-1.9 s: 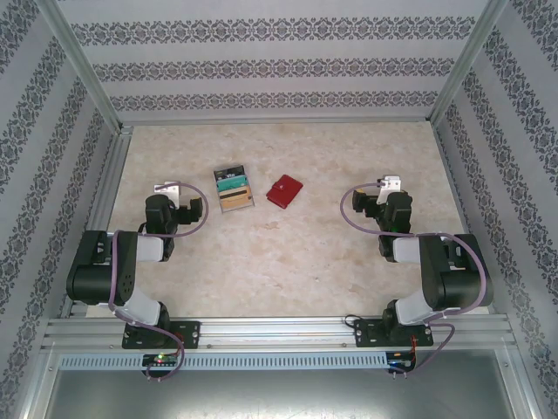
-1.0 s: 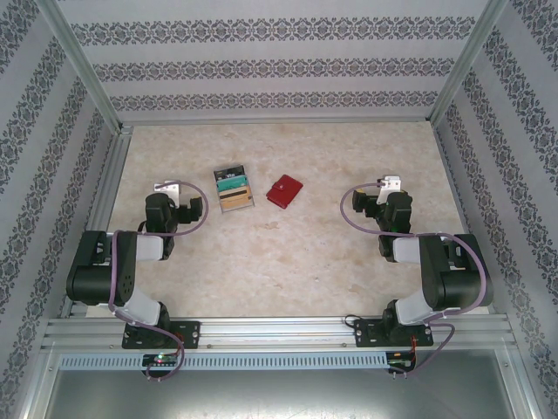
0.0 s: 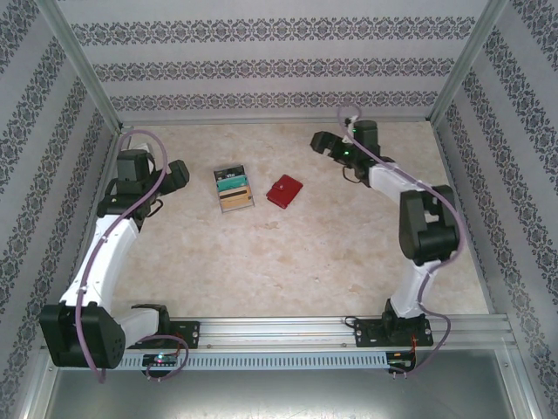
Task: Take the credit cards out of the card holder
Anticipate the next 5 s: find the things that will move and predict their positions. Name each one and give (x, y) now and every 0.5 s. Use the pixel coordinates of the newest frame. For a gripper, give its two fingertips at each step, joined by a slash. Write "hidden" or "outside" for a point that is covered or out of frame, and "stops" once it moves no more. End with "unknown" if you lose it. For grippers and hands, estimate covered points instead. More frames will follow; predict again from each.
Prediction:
red card holder: (284, 191) (284, 191) (274, 205) (265, 216) (265, 218) (260, 224) (255, 230) stops
robot's left gripper: (151, 180)/(181, 169) (148, 185)/(178, 173) (149, 189)/(179, 178) (155, 195)/(184, 183) (155, 195)/(185, 184) (153, 195)/(183, 183) (155, 197)/(184, 186) (156, 198)/(185, 186) (157, 199)/(186, 188) (157, 200)/(186, 189) (171, 204)/(192, 194)
robot's right gripper: (315, 140)/(336, 150) (279, 159)/(300, 166) (269, 184)/(291, 188) (260, 237)/(285, 234) (255, 204)/(280, 195) (253, 223)/(274, 215) (259, 232)/(277, 224) (255, 226)/(265, 222) (255, 231)/(266, 225) (257, 229)/(263, 226) (261, 227)/(261, 227)

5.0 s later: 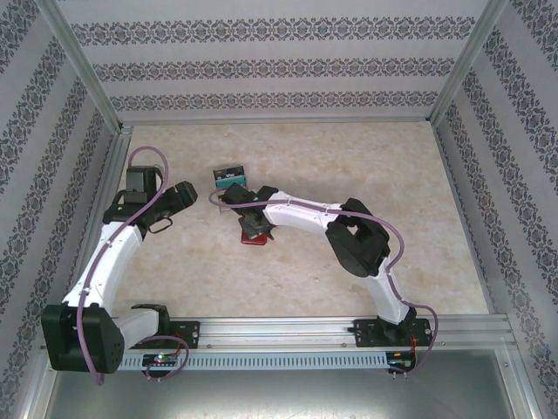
robot's left gripper: (170, 204)/(192, 193) (231, 224)/(231, 224) (243, 230)/(243, 230) (245, 231)/(245, 231) (219, 218)/(234, 206) (208, 214)/(226, 202) (215, 218)/(231, 208) (225, 222)/(242, 212) (242, 230)/(252, 224) (249, 232)/(259, 227) (262, 227)/(271, 222)
robot's right gripper: (261, 227)/(261, 227) (256, 227)/(257, 227) (256, 229)/(257, 229) (263, 223)/(264, 223) (261, 218)/(261, 218) (255, 211)/(256, 211) (287, 221)/(289, 221) (288, 227)/(298, 226) (293, 230)/(294, 229) stops

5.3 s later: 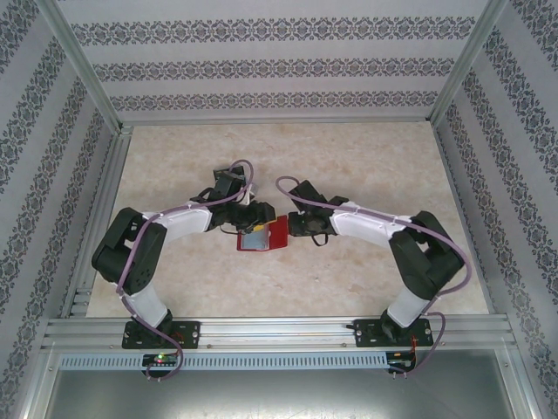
robot's left gripper: (268, 225)/(277, 219) (272, 226)/(281, 221) (257, 218)/(268, 212) (245, 232)/(257, 226) (242, 233)/(254, 227) (242, 236)/(254, 230) (246, 236)/(260, 230) (249, 236)/(265, 229) (253, 233)/(269, 225) (266, 230)/(279, 224) (263, 229)/(275, 224)
robot's right gripper: (294, 227)/(301, 227) (289, 231)/(290, 231) stops

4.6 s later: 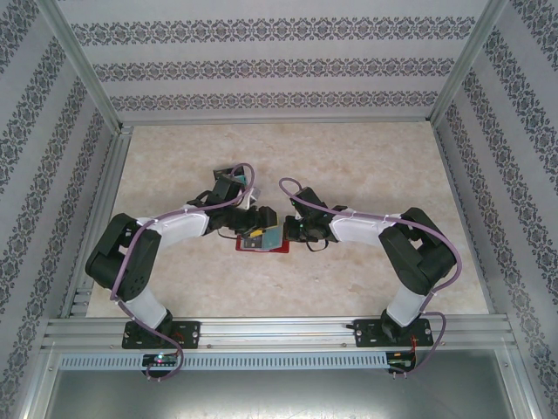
robot's left gripper: (266, 230)/(279, 224) (259, 227)/(269, 223) (240, 236)/(246, 234) stops
robot's right gripper: (287, 234)/(288, 234) (287, 233)/(288, 234) (284, 226)/(294, 227) (277, 232)/(288, 232) (274, 236)/(286, 236) (274, 242)/(287, 242) (276, 246)/(288, 246) (267, 243)/(279, 242) (251, 230)/(262, 229) (267, 235)/(279, 235) (277, 239)/(289, 239)

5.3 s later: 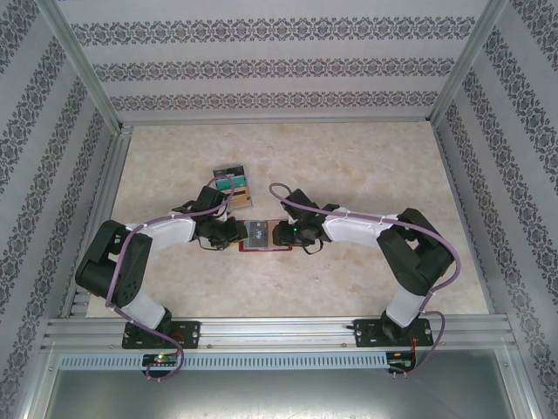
orange credit card with black stripe: (277, 234) (274, 233) (264, 231) (258, 232) (258, 233) (257, 233) (257, 233) (266, 233) (267, 233) (260, 231) (256, 230)
robot's right gripper: (277, 240)/(289, 240) (272, 240)/(283, 240) (257, 230)/(268, 230) (253, 229)/(264, 230) (260, 230)/(268, 231) (261, 231)/(267, 233) (264, 232)/(265, 232) (275, 232)/(276, 233) (280, 233)/(281, 233) (268, 231)/(268, 231) (264, 229)/(264, 230)

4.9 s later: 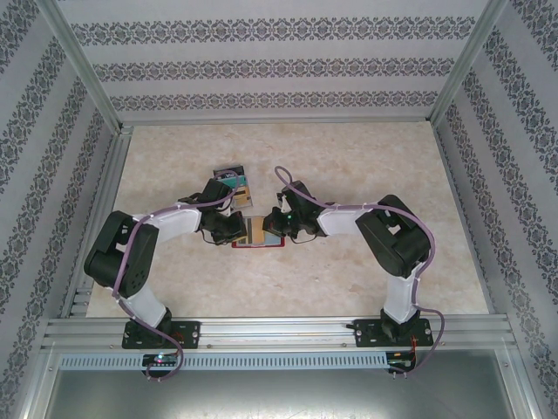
orange credit card with black stripe: (255, 230) (257, 230) (258, 230) (260, 230) (261, 230) (262, 230) (260, 230) (261, 230) (262, 230) (264, 231) (267, 231)
robot's right gripper: (263, 229)/(264, 229) (266, 230)/(266, 230) (267, 228)/(270, 230) stops

